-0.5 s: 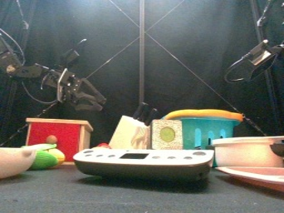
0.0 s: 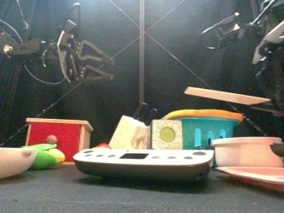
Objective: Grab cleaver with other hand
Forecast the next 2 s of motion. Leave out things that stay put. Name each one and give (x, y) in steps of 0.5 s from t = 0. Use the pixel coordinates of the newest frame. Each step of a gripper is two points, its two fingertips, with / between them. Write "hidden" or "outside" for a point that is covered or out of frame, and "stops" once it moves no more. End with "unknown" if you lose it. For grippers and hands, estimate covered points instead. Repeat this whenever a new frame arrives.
toy cleaver with black handle: (241, 100) (180, 89) (158, 84) (156, 87) (156, 90)
left gripper: (114, 62)/(113, 78) (120, 49)/(116, 72) (136, 55)/(131, 81) (140, 70)/(136, 89) (138, 77)/(134, 81)
right gripper: (276, 111)/(281, 113) (210, 102)/(215, 104) (188, 95)/(192, 97) (186, 95)/(190, 98) (185, 96)/(189, 99)

